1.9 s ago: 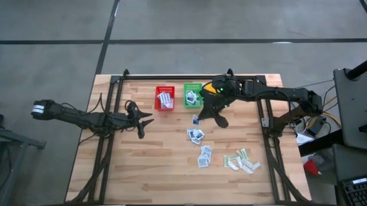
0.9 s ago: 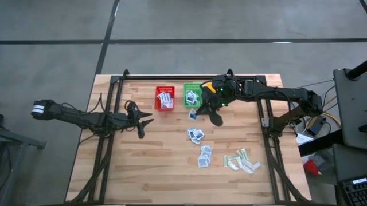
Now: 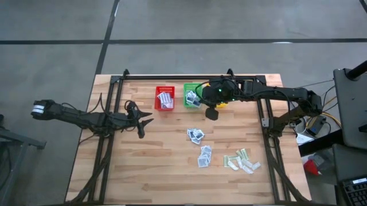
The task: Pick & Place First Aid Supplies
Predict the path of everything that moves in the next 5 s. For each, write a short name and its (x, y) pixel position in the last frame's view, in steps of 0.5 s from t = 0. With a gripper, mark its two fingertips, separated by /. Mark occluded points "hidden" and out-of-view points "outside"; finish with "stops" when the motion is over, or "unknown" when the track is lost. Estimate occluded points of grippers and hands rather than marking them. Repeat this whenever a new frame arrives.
blue and white wipe packet: (197, 102) (196, 93) (194, 92) (193, 92) stops
robot's right gripper: (199, 102)/(199, 102) (196, 93)/(196, 93) (195, 92)/(195, 92) (195, 95)/(195, 95) (195, 95)/(195, 95) (195, 95)/(195, 94) (195, 97)/(195, 93) (195, 95)/(195, 91) (197, 91)/(198, 87) (199, 98)/(199, 94) (201, 112)/(200, 110)

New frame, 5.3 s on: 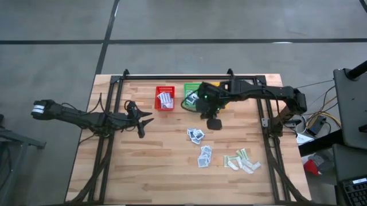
robot's right gripper: (202, 119)/(201, 118) (213, 132)/(213, 132) (217, 137)/(217, 137) (210, 137)/(210, 136) (209, 137)/(209, 136) (208, 136)/(208, 134) (204, 139)/(202, 134) (202, 137)/(201, 131) (202, 139)/(200, 133) stops

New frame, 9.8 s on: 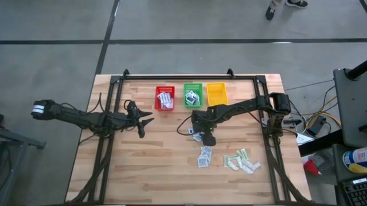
robot's right gripper: (202, 139)/(201, 133) (202, 139)/(201, 133) (202, 140)/(201, 133) (201, 140)/(200, 133) (202, 140)/(201, 133) (197, 137)/(195, 131) (207, 138)/(206, 132) (206, 139)/(204, 133) (204, 137)/(202, 131) (204, 134)/(203, 130) (204, 132)/(204, 131)

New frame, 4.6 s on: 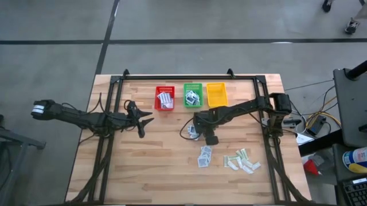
blue and white wipe packet: (200, 132) (199, 131) (199, 131) (201, 132) (202, 133) hidden (196, 96) hidden hidden hidden hidden
robot's right gripper: (204, 133)/(203, 130) (204, 132)/(204, 131) (205, 134)/(205, 134) (203, 139)/(203, 139) (201, 135)/(201, 135) (192, 104)/(192, 104) (193, 92)/(193, 92) (194, 97)/(194, 97) (195, 100)/(195, 96) (192, 97)/(192, 92) (195, 98)/(195, 96)

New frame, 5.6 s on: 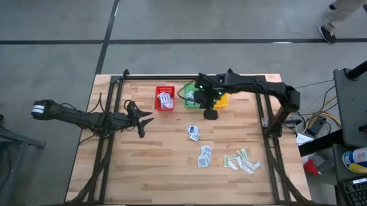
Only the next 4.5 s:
robot's right gripper: (200, 109)/(200, 109) (210, 119)/(210, 119) (219, 123)/(219, 123) (219, 125)/(219, 125) (206, 129)/(206, 129) (200, 130)/(200, 130) (196, 130)/(196, 130) (199, 132)/(197, 127) (205, 134)/(201, 128) (202, 136)/(198, 129)

